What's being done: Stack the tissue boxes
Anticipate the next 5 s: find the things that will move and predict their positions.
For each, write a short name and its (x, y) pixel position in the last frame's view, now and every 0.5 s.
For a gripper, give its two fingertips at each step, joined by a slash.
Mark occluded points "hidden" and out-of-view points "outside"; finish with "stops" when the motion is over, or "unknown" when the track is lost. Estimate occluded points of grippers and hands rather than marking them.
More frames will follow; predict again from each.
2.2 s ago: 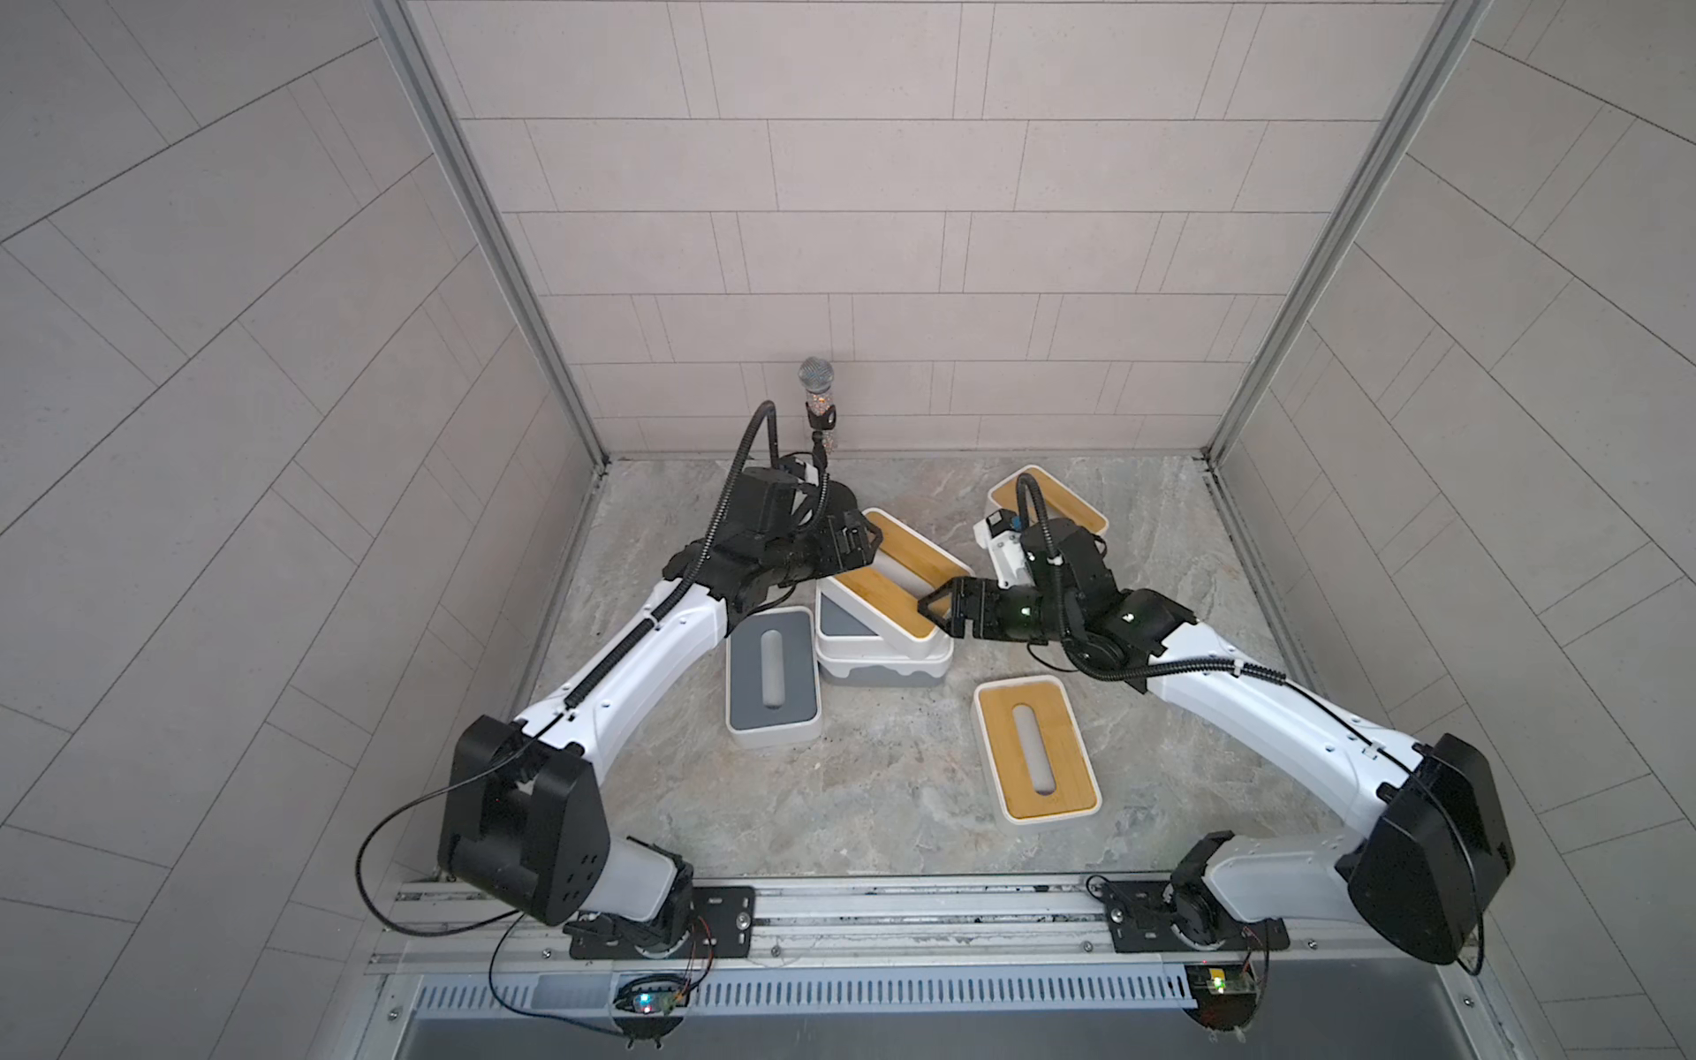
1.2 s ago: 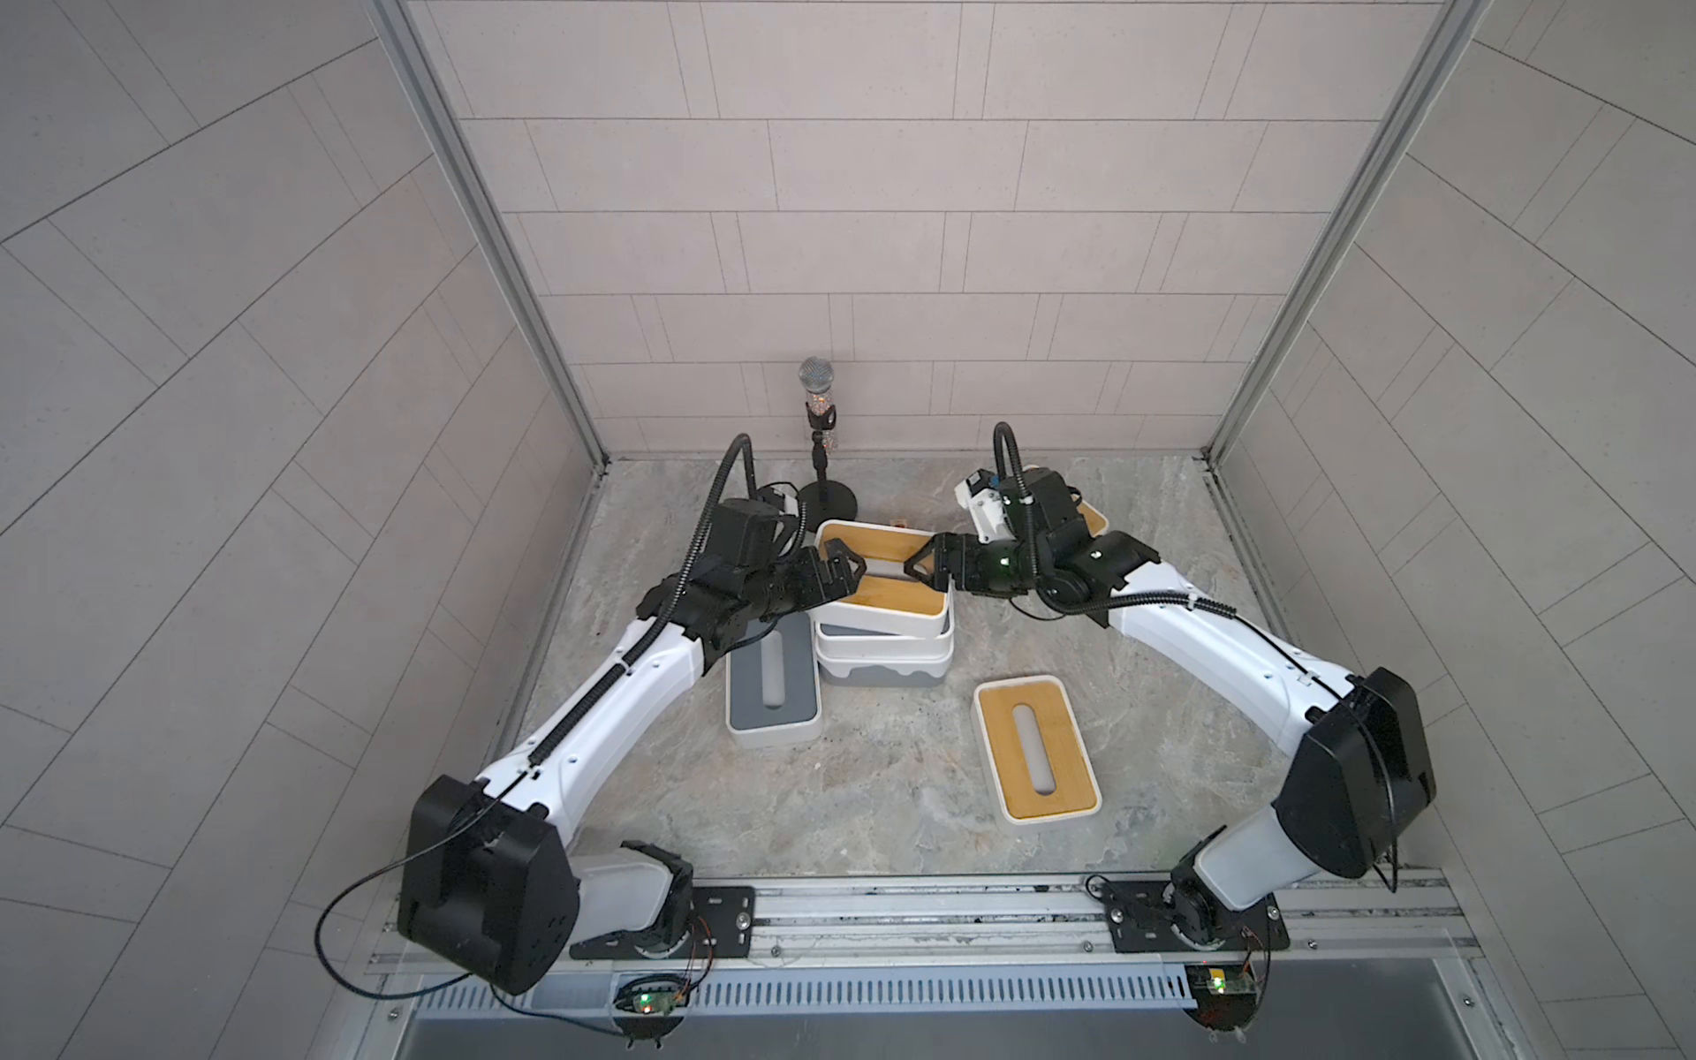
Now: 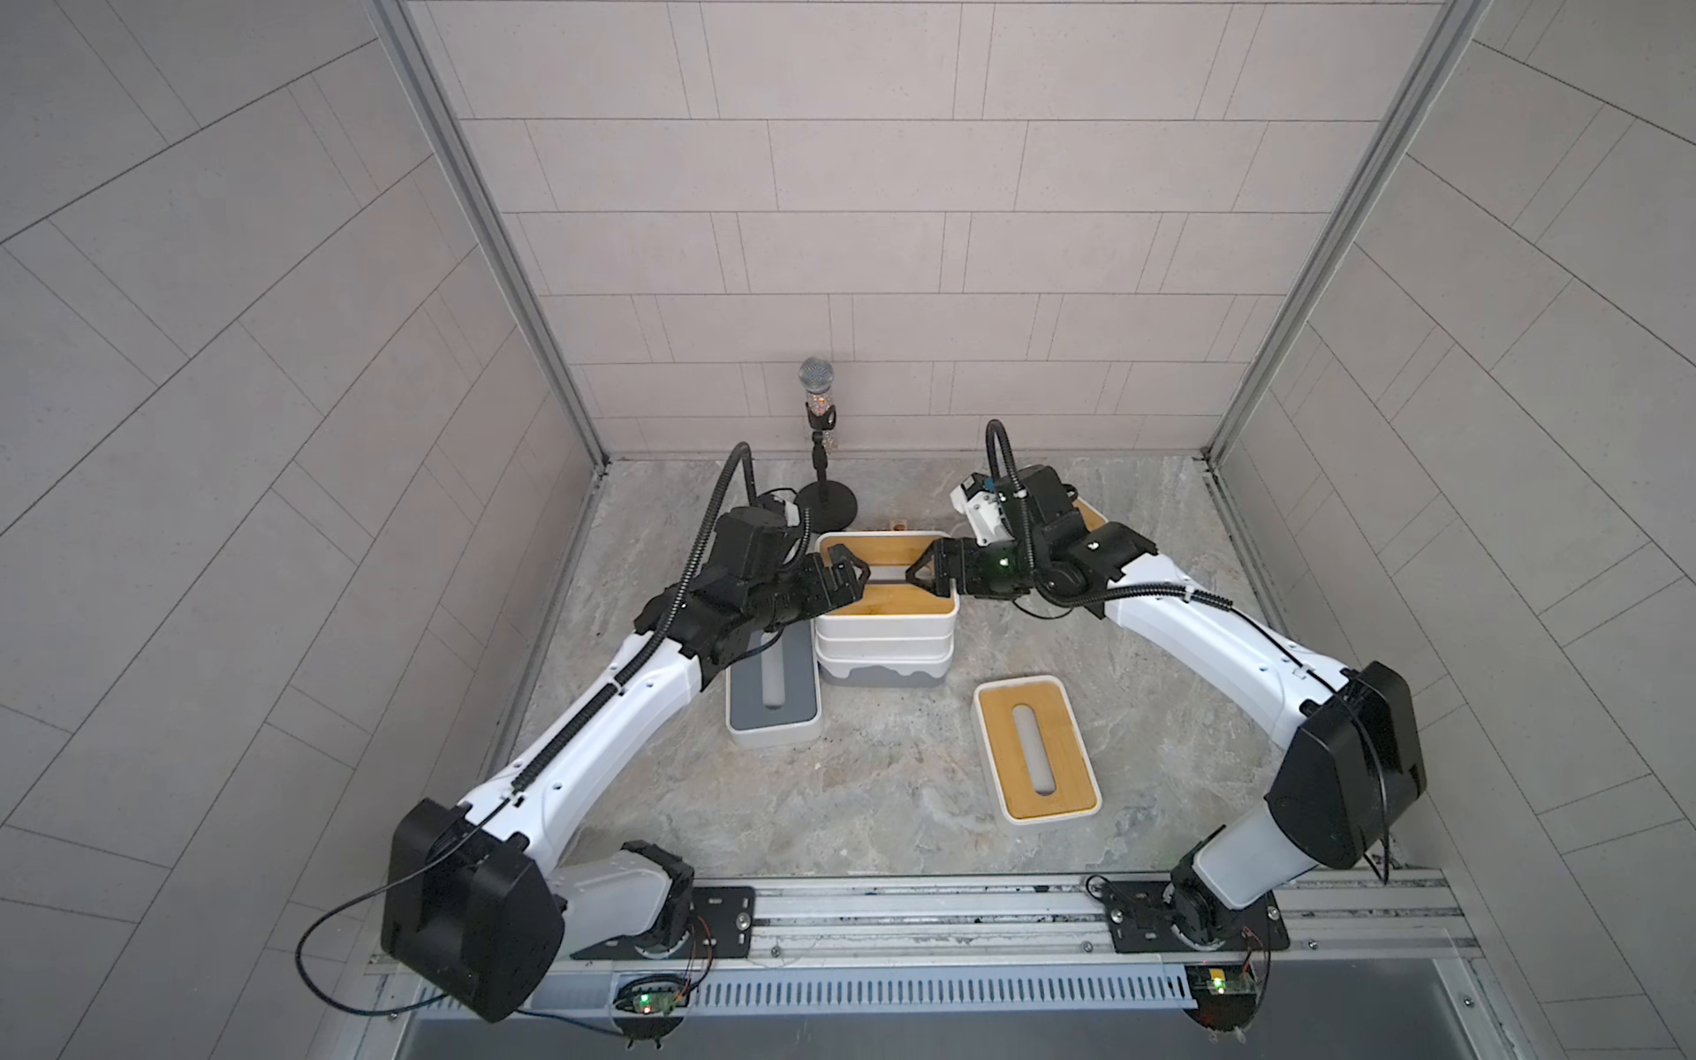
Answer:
white tissue box with grey lid: (774, 673) (774, 673) (774, 673) (773, 673) (772, 671) (771, 670) (740, 628) (709, 587) (754, 562) (870, 566) (897, 581)
left gripper: (869, 570)/(859, 586) (856, 570)/(847, 588) (809, 630)/(799, 645) (784, 665)/(767, 676) (777, 669)/(749, 676) (771, 673)/(731, 676) (739, 636)/(696, 639) (707, 598)/(661, 603) (749, 573)/(698, 572) (867, 570)/(815, 552) (889, 580)/(841, 554)
right gripper: (904, 572)/(920, 586) (915, 568)/(928, 581) (943, 606)/(955, 617) (956, 635)/(966, 645) (953, 642)/(964, 653) (951, 649)/(962, 660) (958, 639)/(967, 650) (965, 629)/(973, 640) (949, 606)/(957, 614) (931, 554)/(942, 566) (943, 537)/(957, 551)

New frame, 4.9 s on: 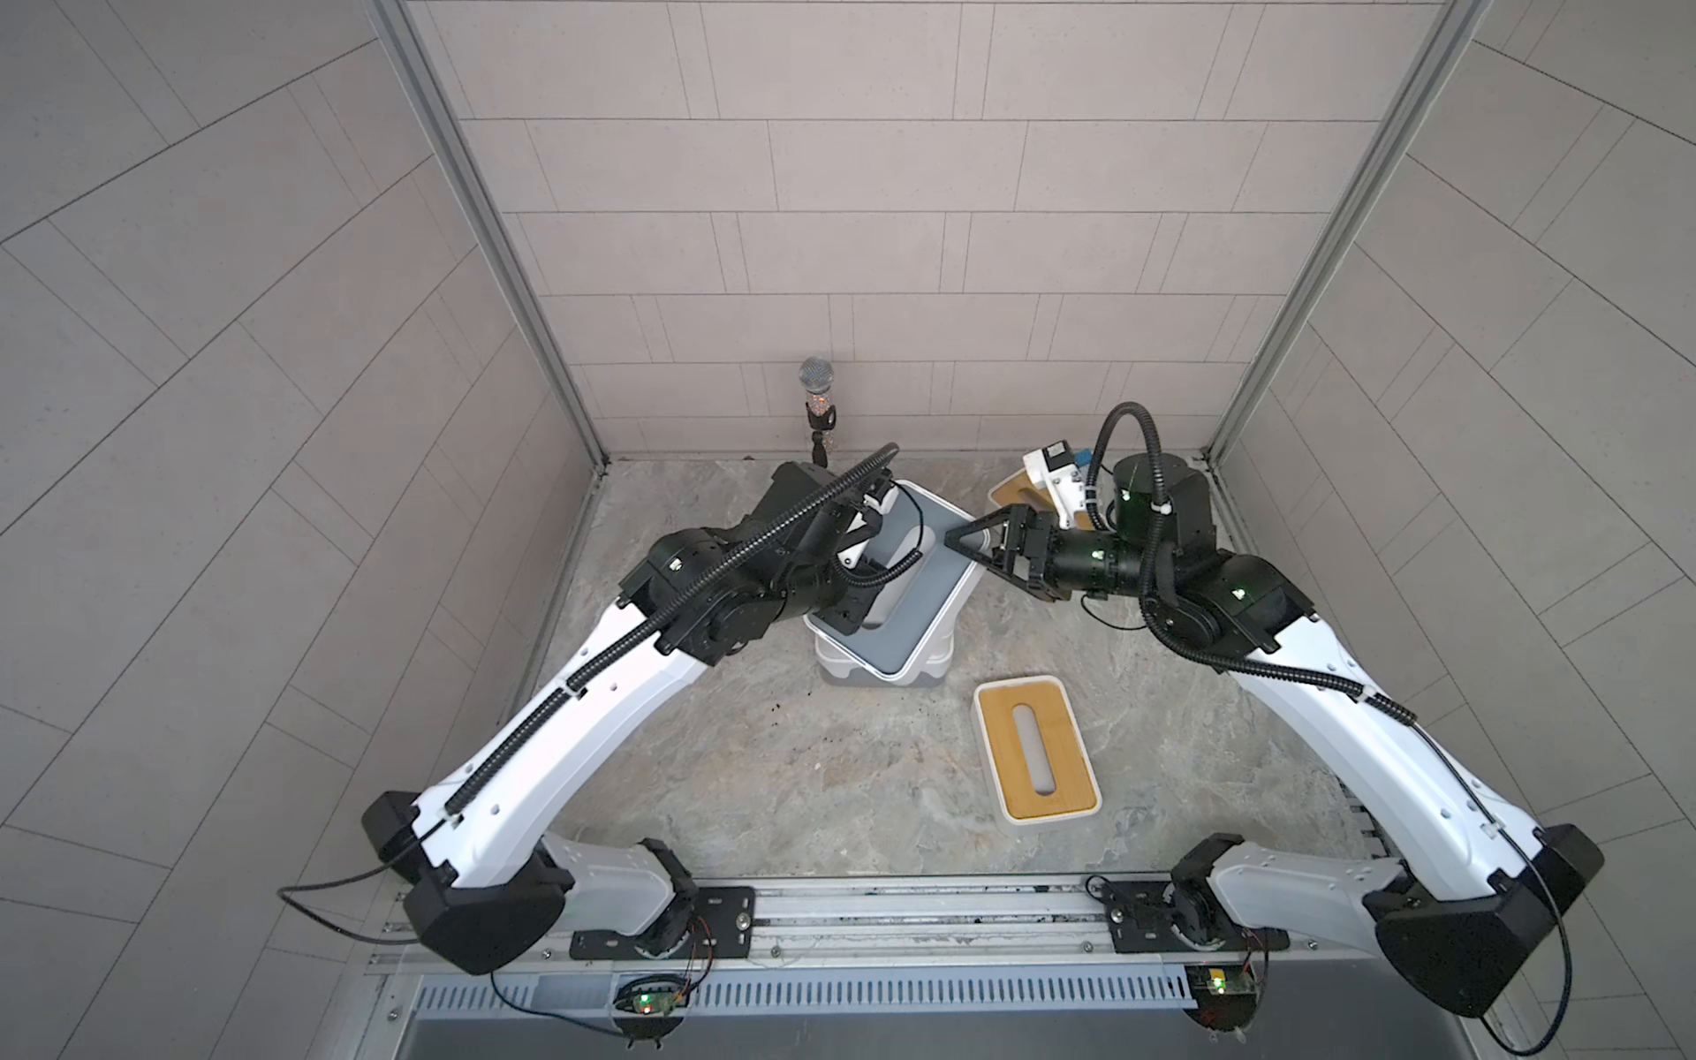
white tissue box with grey lid: (896, 580) (901, 583) (902, 572) (905, 553) (906, 537) (906, 537) stops
left gripper: (888, 580)/(840, 554) (893, 580)/(845, 554) (882, 572)/(840, 557) (841, 553)/(818, 580) (823, 549)/(816, 599) (854, 562)/(860, 610) (874, 560)/(882, 606) stops

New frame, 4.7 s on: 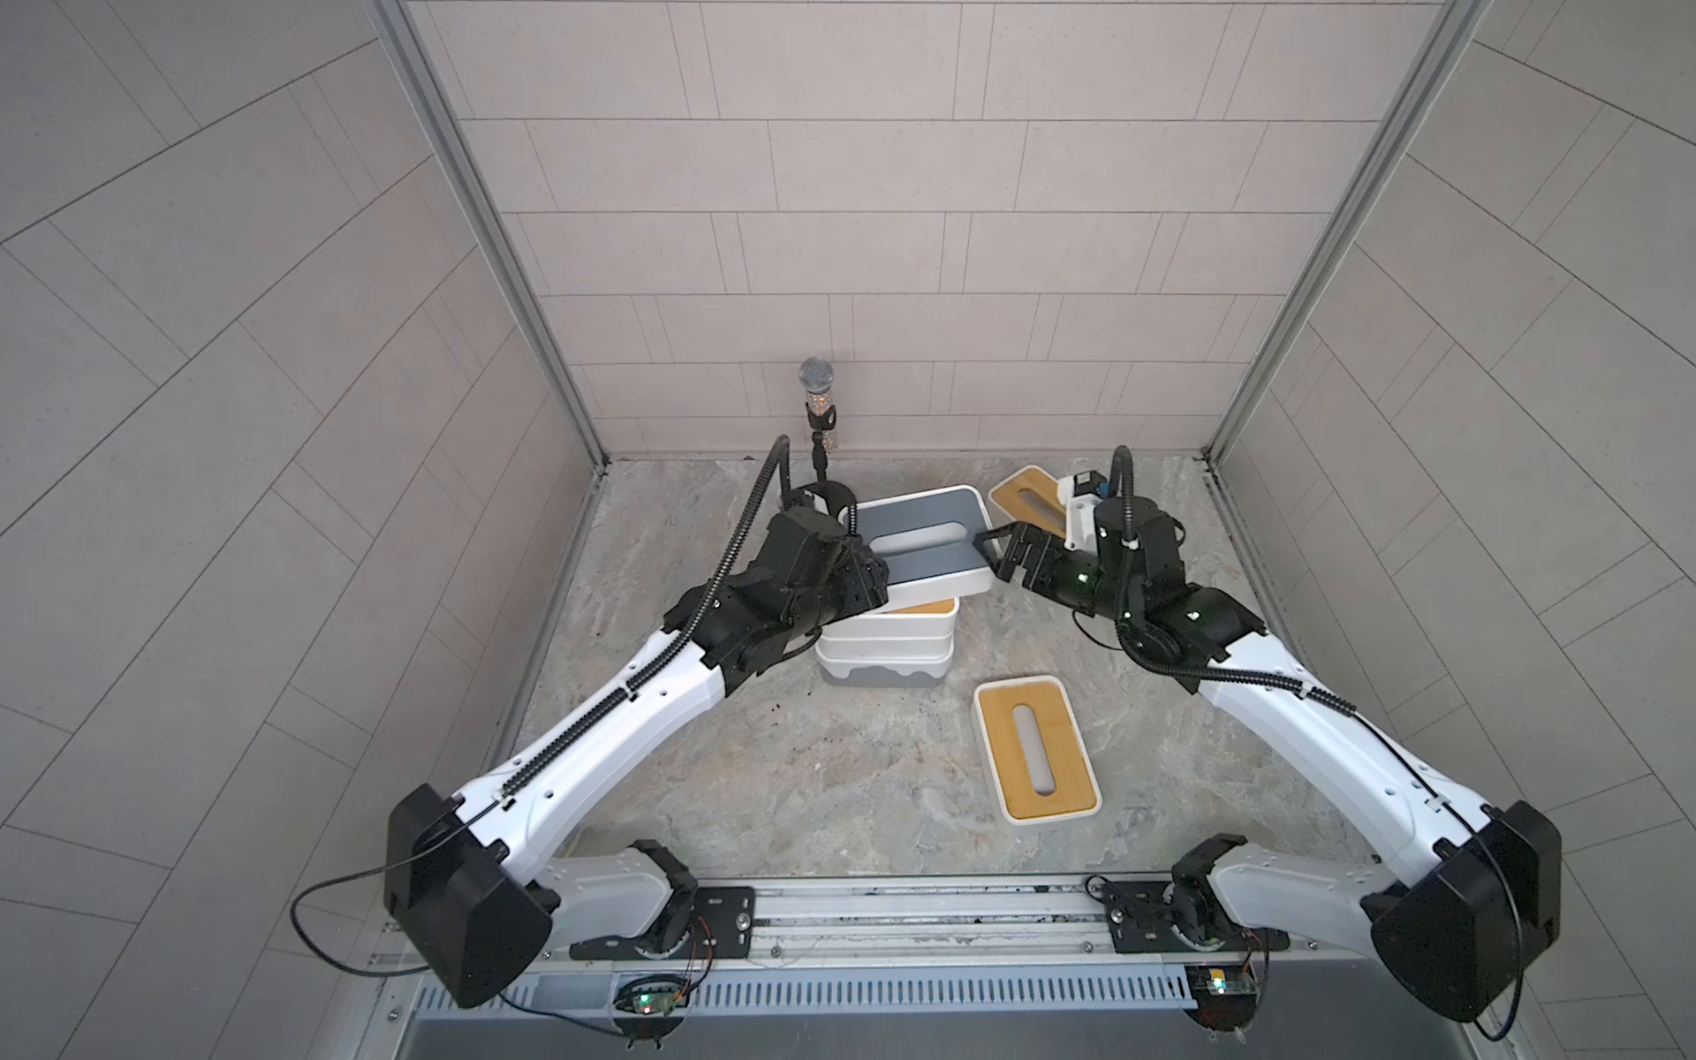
left gripper: (882, 556)/(885, 599) (880, 556)/(881, 597) (873, 554)/(869, 591) (864, 552)/(857, 587) (862, 548)/(857, 584) (867, 538)/(862, 573) (862, 548)/(856, 582) (859, 558)/(851, 590) stops
right gripper: (972, 538)/(991, 564) (947, 542)/(966, 564) (931, 556)/(951, 576) (923, 566)/(944, 585) (922, 561)/(943, 579) (915, 554)/(936, 573) (909, 556)/(930, 575) stops

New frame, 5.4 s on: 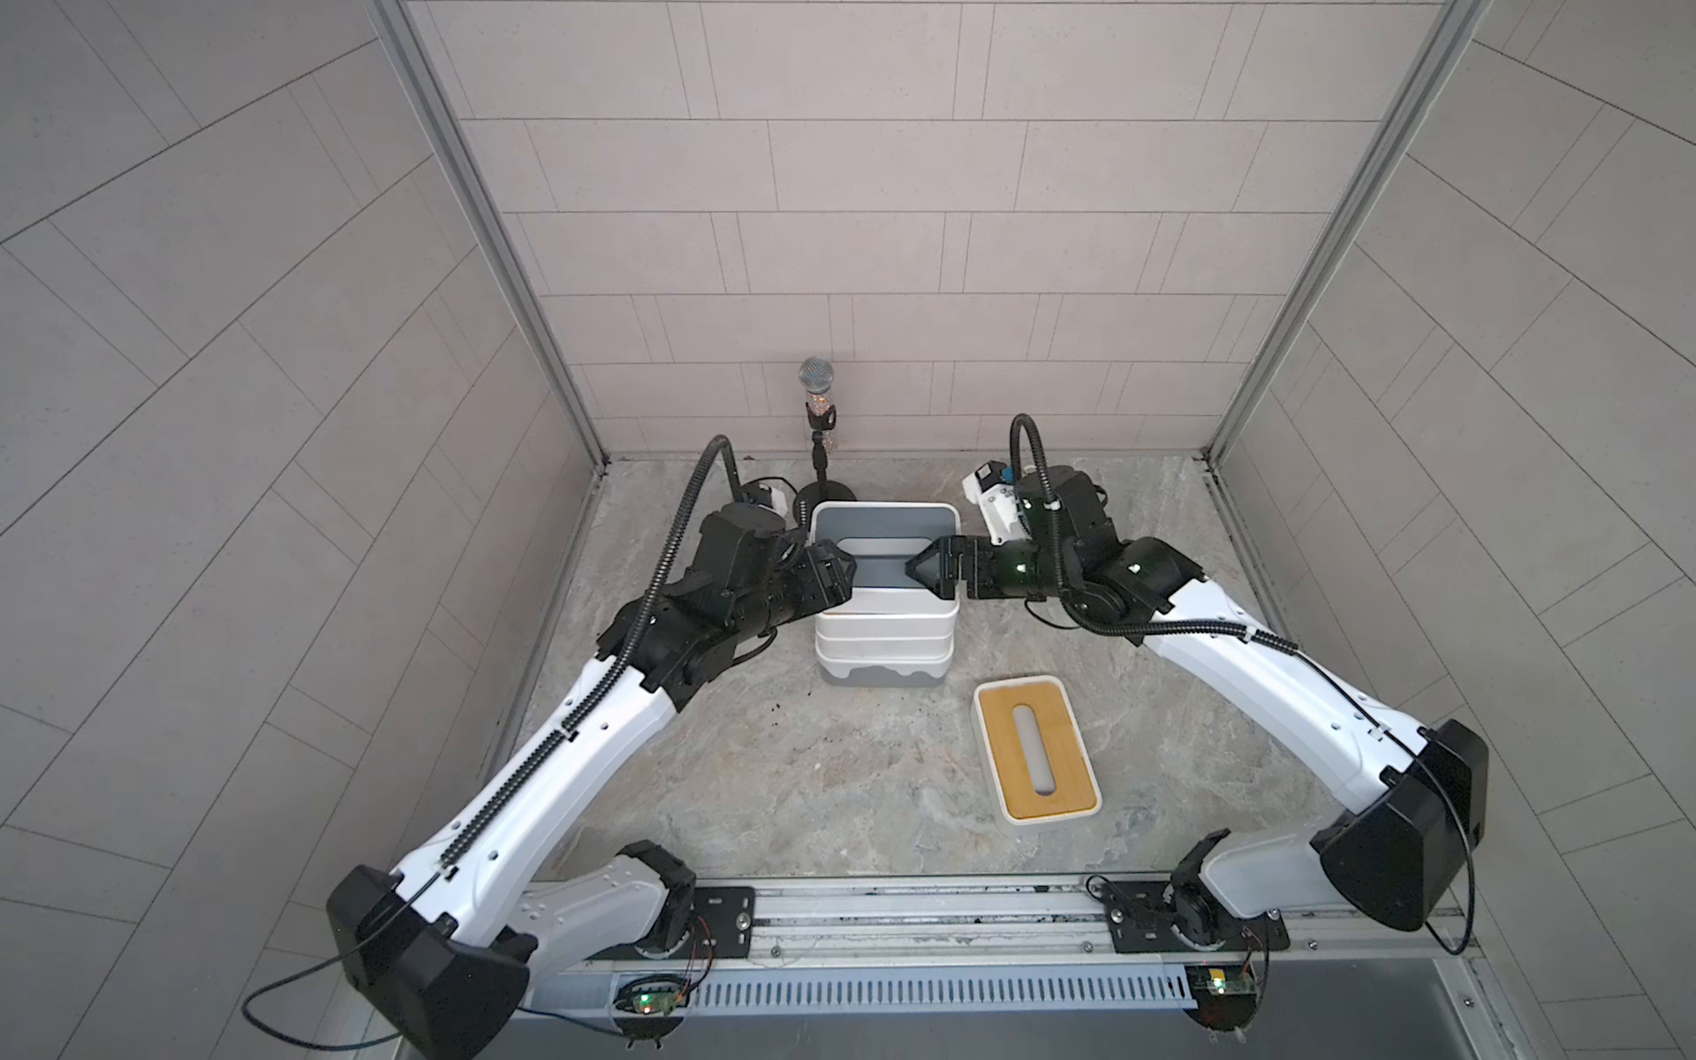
white tissue box with wooden lid: (1036, 747) (1036, 747) (1036, 747) (1036, 747) (1036, 747) (1036, 747) (1036, 747) (1041, 743) (1070, 716) (1093, 652) (1065, 611)
left gripper: (856, 559)/(845, 591) (856, 559)/(845, 591) (851, 562)/(843, 596) (827, 604)/(817, 642) (815, 639)/(805, 680) (817, 651)/(807, 692) (819, 652)/(808, 691) (821, 648)/(808, 688) (814, 628)/(803, 674) (826, 590)/(807, 640) (878, 569)/(849, 618)
right gripper: (904, 564)/(925, 583) (909, 567)/(930, 586) (933, 578)/(951, 599) (990, 665)/(1007, 702) (1006, 731)/(1018, 774) (1013, 757)/(996, 778) (1023, 755)/(986, 766) (1031, 751)/(993, 764) (1067, 730)/(1024, 733) (1099, 674)/(1044, 675) (1078, 637)/(1020, 646)

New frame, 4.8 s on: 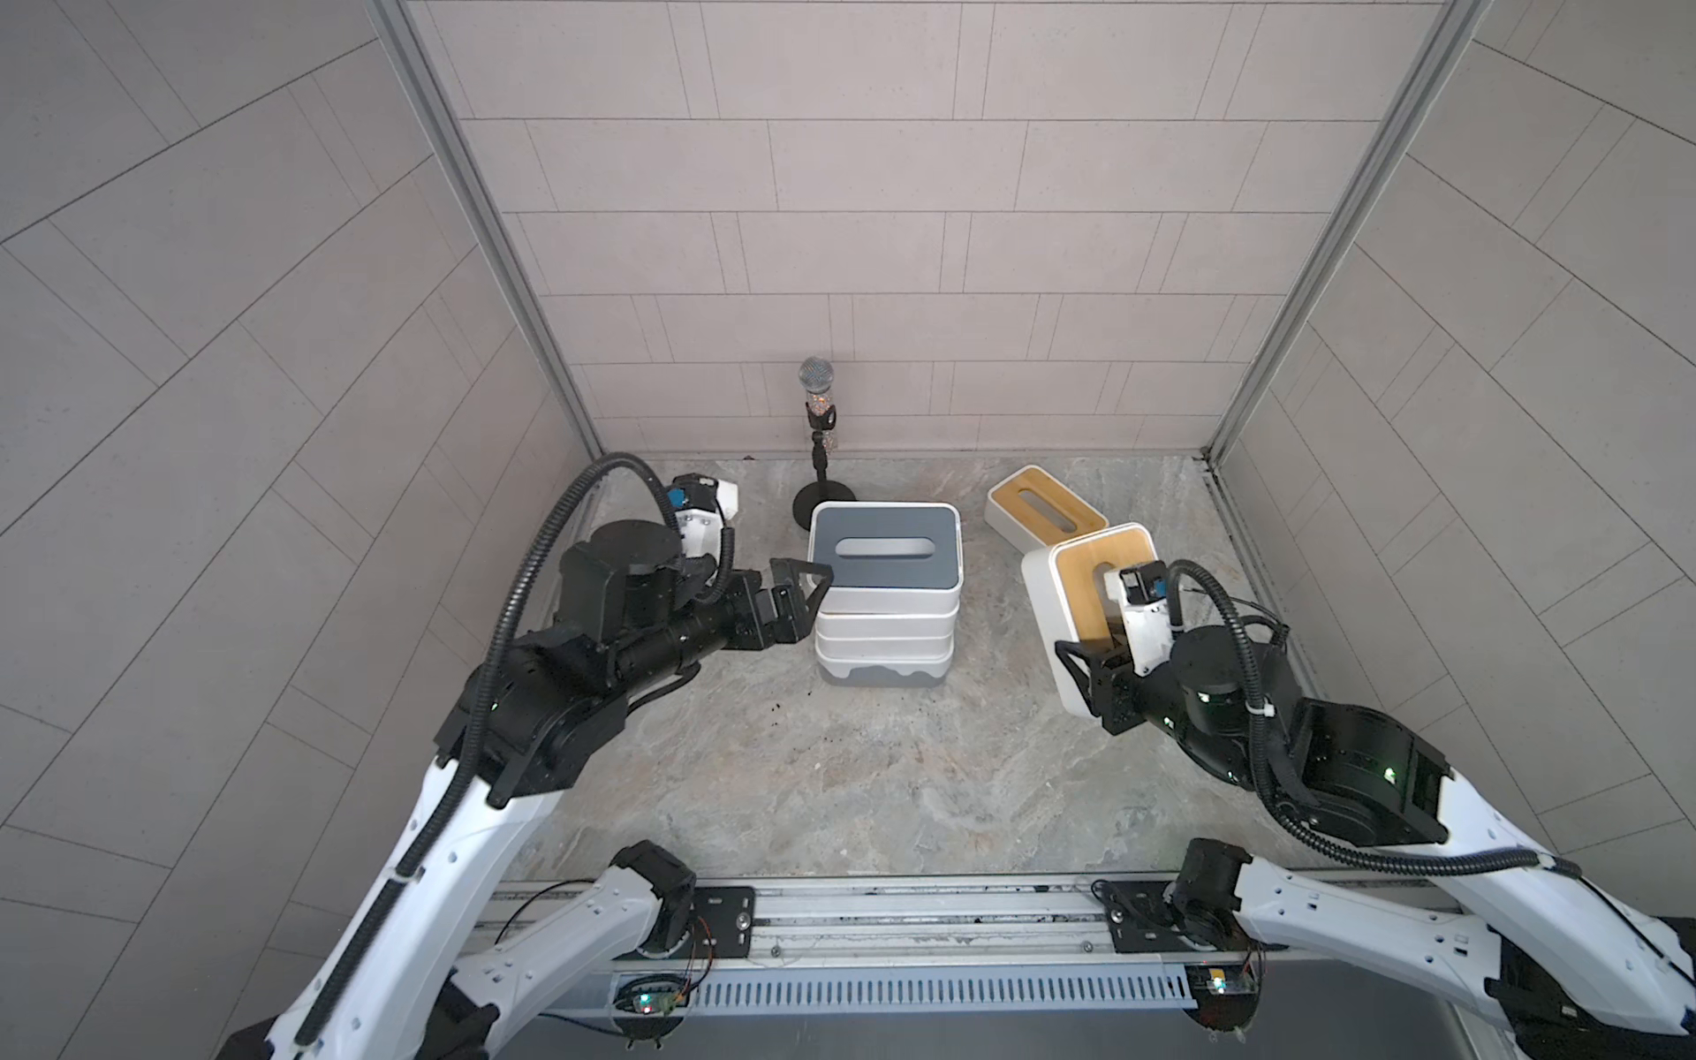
white tissue box with wooden lid: (1105, 617) (1020, 604) (999, 593) (988, 583) (984, 578) (960, 551) (930, 516) (916, 512) (901, 508) (893, 509) (889, 515)
left gripper: (832, 570)/(808, 623) (930, 567)/(896, 612) (955, 555)/(915, 599) (965, 552)/(923, 591) (951, 551)/(913, 591) (928, 529)/(890, 574) (885, 496)/(857, 548) (873, 496)/(848, 546) (861, 496)/(838, 544) stops
right gripper: (1116, 644)/(1055, 644) (1036, 628)/(980, 649) (1017, 618)/(961, 644) (1007, 612)/(951, 642) (1004, 605)/(951, 643) (1002, 568)/(953, 631) (1027, 526)/(971, 586) (993, 520)/(966, 562) (959, 514)/(961, 537) (942, 510)/(955, 526) (933, 507)/(947, 523)

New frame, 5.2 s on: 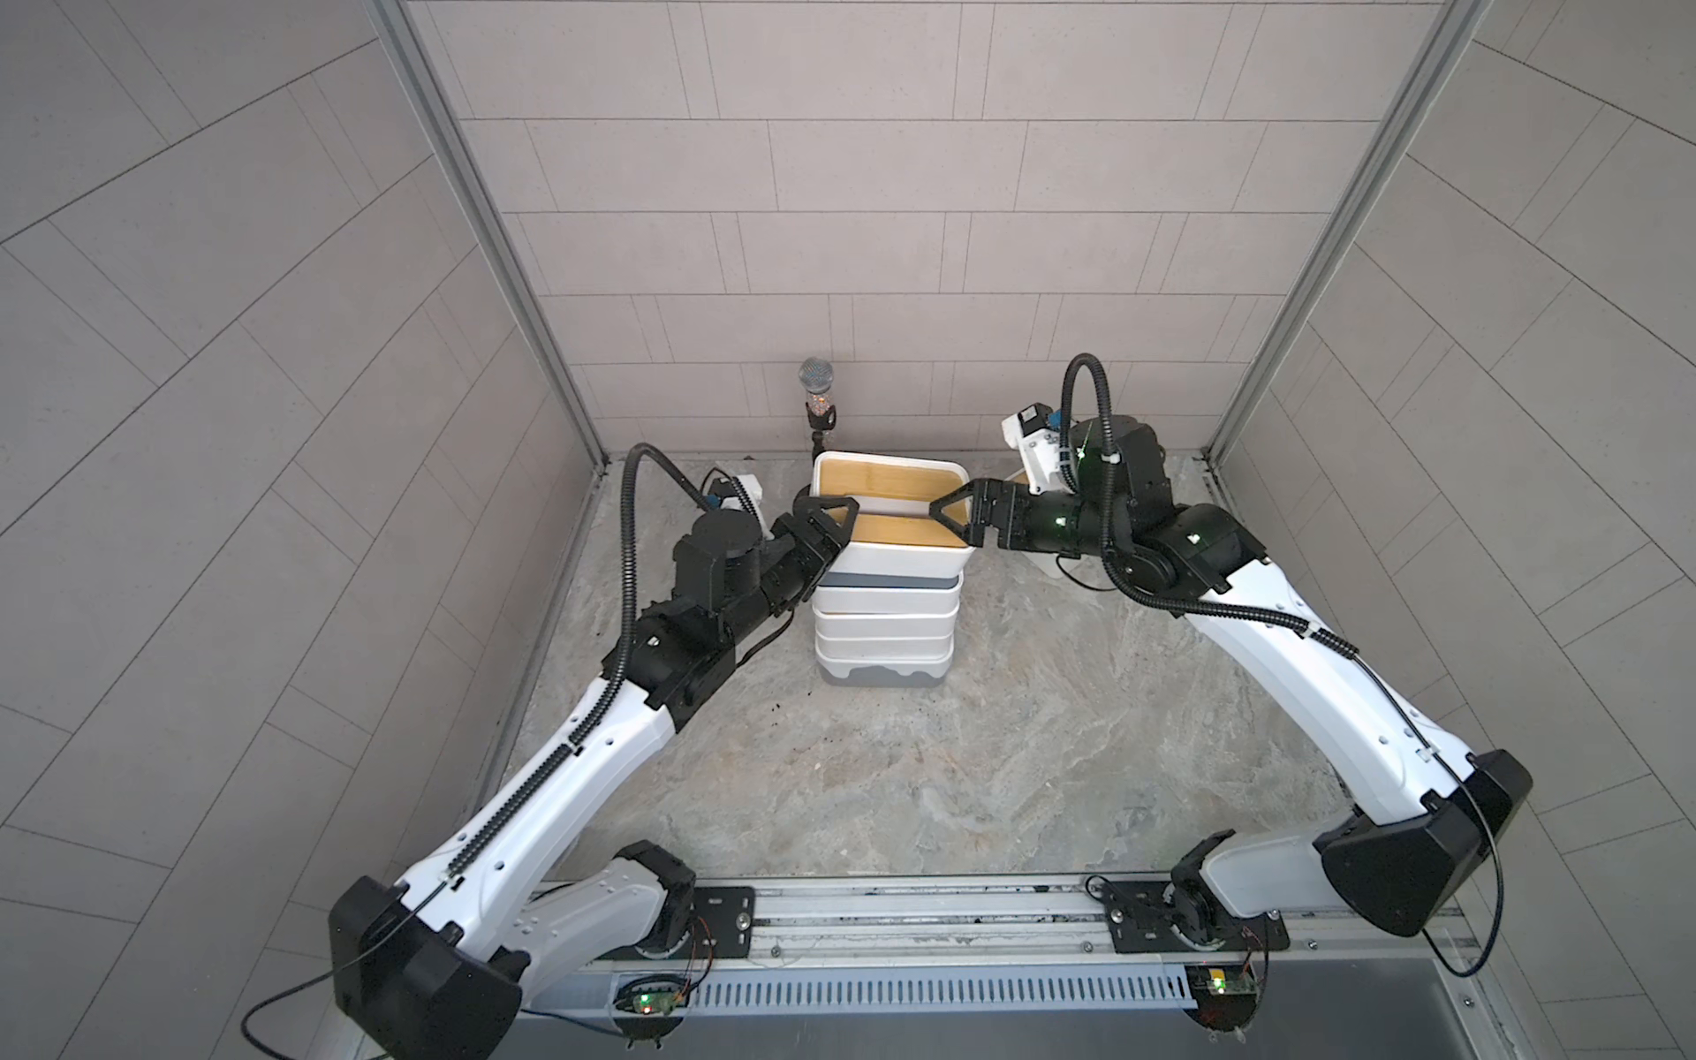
left gripper: (859, 503)/(837, 549) (853, 503)/(835, 549) (848, 501)/(832, 549) (844, 500)/(839, 543) (851, 496)/(846, 538) (858, 493)/(853, 535) (861, 493)/(856, 535) (857, 493)/(852, 535) (842, 487)/(839, 533) (812, 520)/(808, 569) (790, 562)/(784, 609)
right gripper: (930, 506)/(943, 522) (928, 509)/(941, 525) (925, 509)/(938, 525) (922, 512)/(935, 525) (917, 517)/(930, 530) (914, 525)/(928, 538) (914, 533)/(928, 546) (914, 533)/(928, 546) (932, 521)/(945, 536) (984, 504)/(996, 524) (1026, 498)/(1036, 525)

